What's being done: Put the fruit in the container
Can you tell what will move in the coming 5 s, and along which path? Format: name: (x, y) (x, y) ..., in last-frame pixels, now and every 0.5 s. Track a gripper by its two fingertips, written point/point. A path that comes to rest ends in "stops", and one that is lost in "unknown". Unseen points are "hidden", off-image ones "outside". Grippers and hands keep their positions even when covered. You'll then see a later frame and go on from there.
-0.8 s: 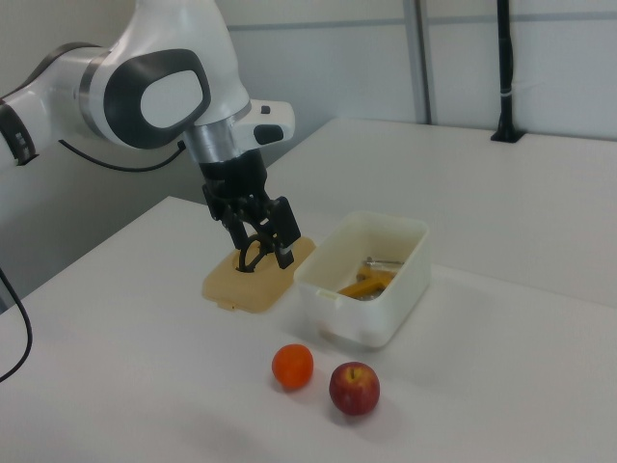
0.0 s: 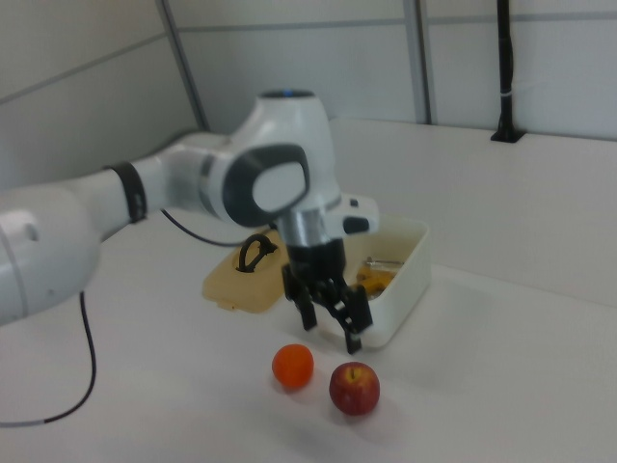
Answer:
red apple: (355, 389) (354, 388) (353, 388) (352, 373) (352, 304) (353, 236) (358, 240) (365, 265) (373, 289) (374, 294) (374, 294)
orange: (293, 367) (293, 367) (293, 367) (293, 367) (293, 367) (293, 367) (293, 367) (293, 367) (293, 367) (297, 360) (309, 325)
gripper: (354, 349)/(313, 328) (376, 385)/(336, 365) (368, 396)/(329, 376) (368, 395)/(333, 378) (374, 292)/(338, 279) (363, 223)/(328, 217) (361, 251)/(322, 240) (310, 317)/(268, 304) (296, 362)/(256, 349) (314, 379)/(280, 368) (317, 317)/(286, 310)

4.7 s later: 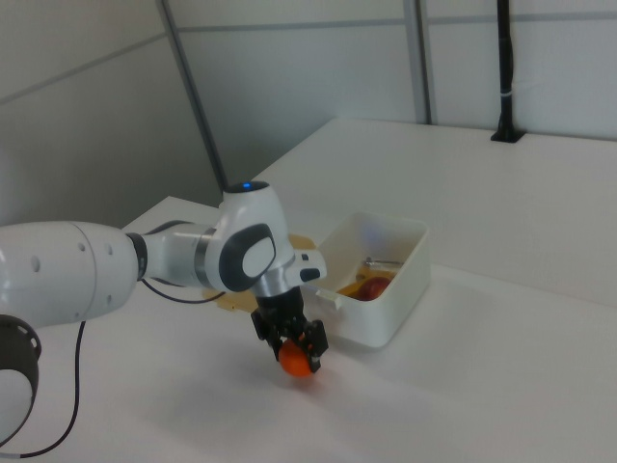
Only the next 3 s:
orange: (299, 356) (316, 302) (333, 249) (351, 233) (369, 246) (385, 258) (385, 258)
gripper: (315, 370)/(284, 361) (322, 279)/(290, 274) (353, 233)/(322, 229) (362, 237)/(328, 224) (338, 260)/(305, 243) (274, 274)/(239, 257) (267, 266)/(232, 250)

